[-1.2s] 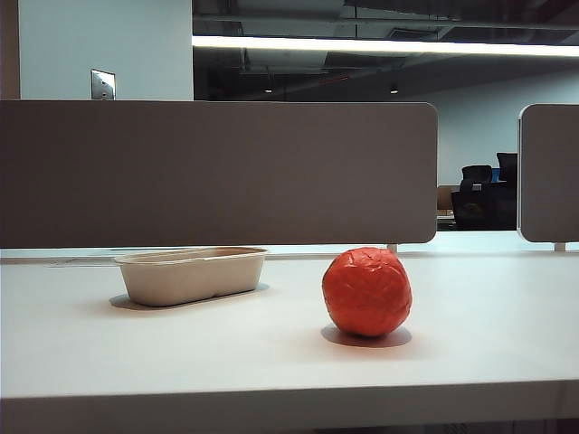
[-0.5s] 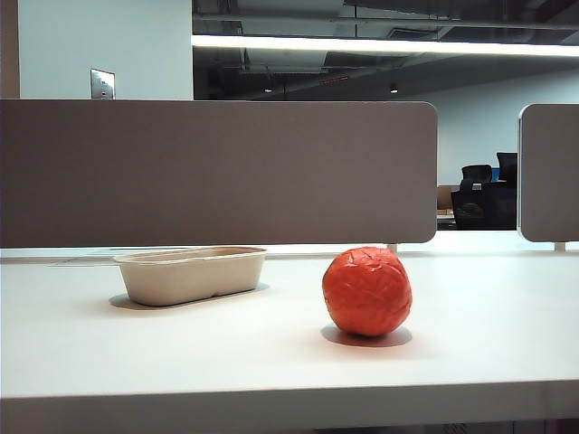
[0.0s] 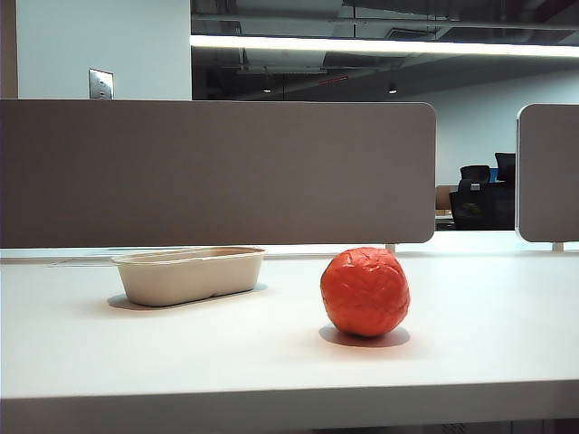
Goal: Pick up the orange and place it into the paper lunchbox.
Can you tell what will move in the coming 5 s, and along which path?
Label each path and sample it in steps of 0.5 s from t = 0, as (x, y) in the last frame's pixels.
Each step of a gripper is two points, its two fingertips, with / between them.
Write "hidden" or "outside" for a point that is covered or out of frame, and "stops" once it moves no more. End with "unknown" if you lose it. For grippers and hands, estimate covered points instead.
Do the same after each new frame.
wrinkled orange: (366, 292) (366, 292) (366, 292) (366, 292) (371, 293) (348, 291) (264, 279) (180, 267) (179, 267) stops
robot's right gripper: outside outside (443, 18)/(444, 19) (336, 135)/(399, 155) (318, 258)/(380, 257) (323, 302)/(382, 296) (247, 148)/(291, 156) (305, 99)/(307, 99) outside outside outside

